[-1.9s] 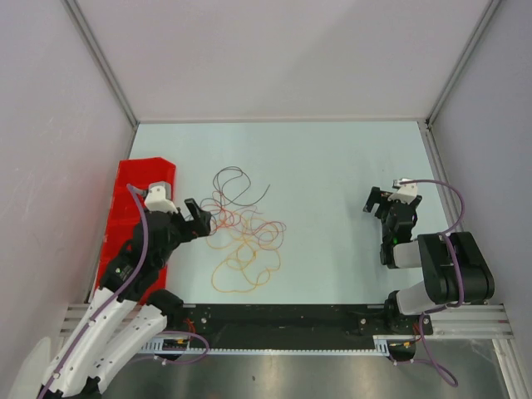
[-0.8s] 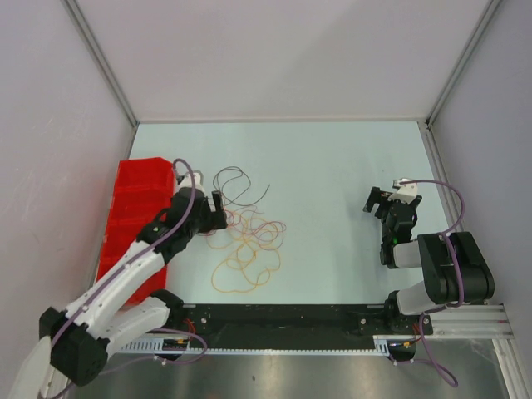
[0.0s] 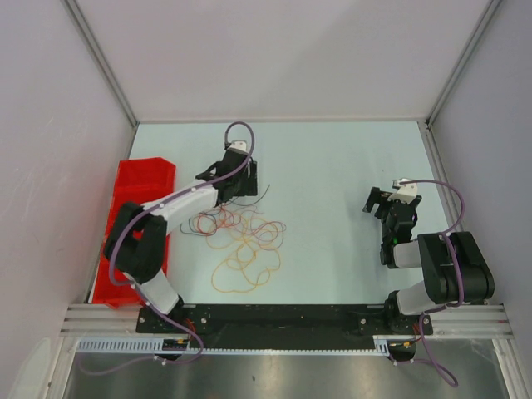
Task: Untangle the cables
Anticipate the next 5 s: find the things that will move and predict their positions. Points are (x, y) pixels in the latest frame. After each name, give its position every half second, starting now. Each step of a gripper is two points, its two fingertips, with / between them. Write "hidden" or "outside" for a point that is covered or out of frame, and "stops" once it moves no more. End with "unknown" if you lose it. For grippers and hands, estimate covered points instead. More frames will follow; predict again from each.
dark brown cable: (236, 188) (240, 188) (236, 172) (229, 166) (222, 171) (219, 170) (220, 169) (222, 178) (226, 161) (207, 134) (198, 151)
robot's left gripper: (232, 188)/(253, 188) (245, 190)/(245, 190) (233, 127)/(233, 127) (219, 126)/(219, 126) (217, 127)/(217, 127) (217, 132)/(217, 132) (220, 131)/(220, 131) (210, 134)/(210, 134) (205, 159)/(219, 154) (170, 182)/(191, 178) (151, 167)/(173, 168)
robot's right gripper: (373, 193)/(400, 198) (373, 193)/(400, 198) (373, 193)/(400, 198) (373, 147)/(397, 151) (257, 222)/(276, 204) (225, 213)/(246, 193) (215, 195)/(230, 180) (213, 176)/(213, 176) (208, 93)/(208, 93) (181, 67)/(181, 67) (169, 90)/(169, 90)

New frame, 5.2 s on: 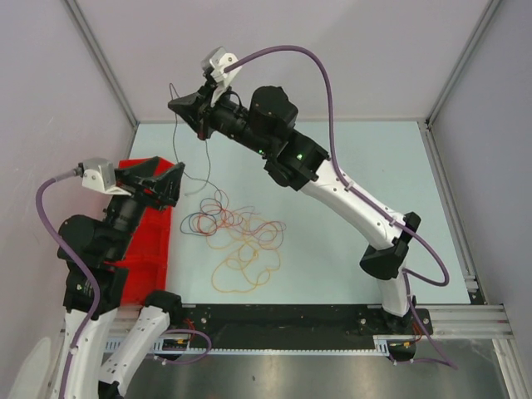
dark brown cable: (196, 158) (223, 176) (221, 189) (222, 192) (207, 175) (178, 138) (152, 122) (122, 114) (107, 114) stops
robot's left gripper: (160, 156)/(183, 161) (184, 155)/(206, 177) (206, 143)/(222, 164) (214, 151)/(214, 151) (185, 118)/(185, 118) (147, 73)/(147, 73) (123, 67)/(123, 67) (90, 68)/(90, 68) (76, 84)/(76, 84) (75, 83)/(75, 83) (74, 72)/(74, 72)
robot's right gripper: (171, 102)/(171, 102) (206, 117)/(206, 117) (208, 154)/(208, 154) (214, 152)/(215, 146) (272, 137)/(294, 124) (315, 173)/(341, 170) (329, 215)/(357, 217) (324, 226)/(349, 226) (315, 230)/(338, 229) (311, 231)/(333, 230) (306, 234)/(328, 232)

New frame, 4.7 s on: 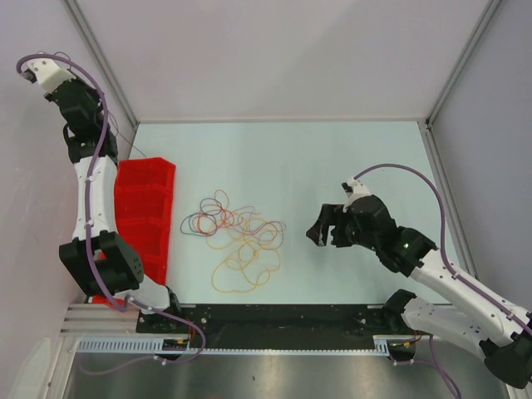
dark brown cable: (106, 114) (107, 115) (108, 115) (108, 116) (114, 126) (126, 147) (138, 167) (140, 170) (141, 174) stops
robot's left gripper: (75, 80)/(75, 80) (76, 76)/(76, 76) (100, 85)/(100, 85) (78, 75)/(78, 75) (94, 88)/(94, 88) (105, 116)/(105, 116) (111, 145)/(111, 145) (106, 163)/(119, 143) (123, 139)/(144, 119) (147, 170)/(170, 157) (166, 188)/(188, 178)
robot's right gripper: (308, 233)/(330, 232) (303, 236)/(326, 234) (300, 239)/(323, 236) (298, 239)/(321, 236) (294, 239)/(317, 236) (292, 239)/(315, 235) (287, 241)/(309, 237) (285, 242)/(307, 238) (288, 237)/(310, 233) (299, 233)/(323, 229) (309, 235)/(333, 232)

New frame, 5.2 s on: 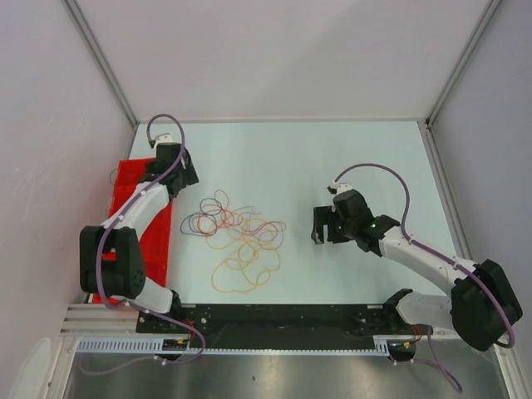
robot's left gripper: (166, 185)/(189, 178) (169, 185)/(184, 182) (168, 172)/(168, 172) (151, 148)/(151, 148) (144, 141)/(144, 141) (127, 156)/(152, 150) (148, 173)/(176, 167) (194, 193)/(215, 193) (216, 199)/(235, 200) (227, 195)/(240, 194) (231, 188)/(250, 188)
robot's right gripper: (313, 236)/(336, 233) (313, 234)/(336, 232) (315, 234)/(337, 232) (316, 232)/(337, 231) (315, 233)/(336, 233) (312, 233)/(332, 234) (296, 244)/(316, 243) (273, 253)/(294, 251) (267, 268)/(290, 264) (295, 257)/(319, 254) (293, 256)/(316, 253)

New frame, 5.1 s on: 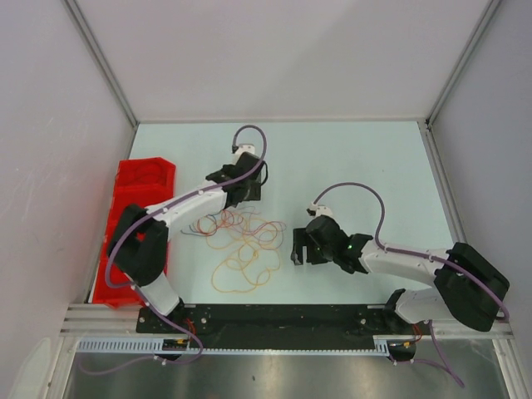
thin pink cable: (258, 226) (258, 226) (258, 226) (259, 227) (255, 215) (239, 191) (218, 177) (233, 191) (233, 194) (228, 189) (226, 189)
robot's left gripper: (234, 192)/(252, 192) (244, 210)/(263, 214) (247, 212)/(263, 217) (251, 211)/(259, 214) (256, 201)/(256, 201) (213, 132)/(213, 132) (196, 120)/(196, 120) (212, 138)/(212, 138) (213, 145)/(213, 145) (206, 142)/(206, 142) (204, 143)/(204, 143)
robot's right gripper: (292, 257)/(315, 254) (294, 254)/(317, 252) (295, 254)/(318, 252) (292, 253)/(314, 251) (290, 252)/(311, 250) (288, 254)/(309, 250) (254, 238)/(272, 222) (250, 205)/(272, 196) (240, 209)/(256, 206) stops

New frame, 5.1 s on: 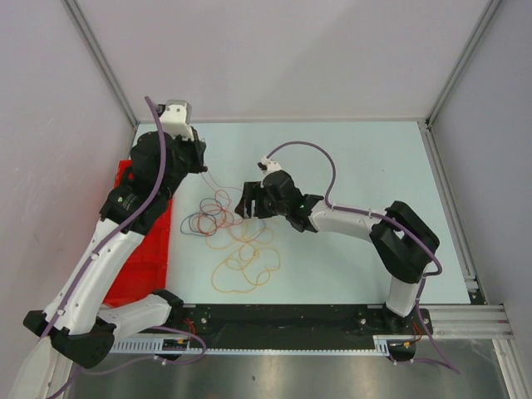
thin pink cable: (226, 190) (225, 189) (205, 183) (159, 181) (140, 186) (136, 181) (129, 169) (130, 186) (138, 197) (134, 191) (132, 193)
robot's left gripper: (204, 143)/(204, 143) (203, 143)/(203, 143) (181, 138)/(181, 138) (124, 136)/(124, 136) (98, 142)/(98, 142) (93, 130)/(93, 130) (88, 110)/(88, 110) (79, 121)/(79, 121) (93, 121)/(93, 121) (60, 64)/(60, 64) (54, 58)/(54, 58)
robot's right gripper: (237, 210)/(255, 208) (243, 210)/(255, 210) (221, 197)/(221, 197) (149, 160)/(149, 160) (131, 157)/(131, 157) (127, 144)/(127, 144) (125, 132)/(125, 132) (135, 166)/(136, 165) (156, 184)/(169, 178) (209, 174)/(222, 170) (232, 224)/(245, 218)

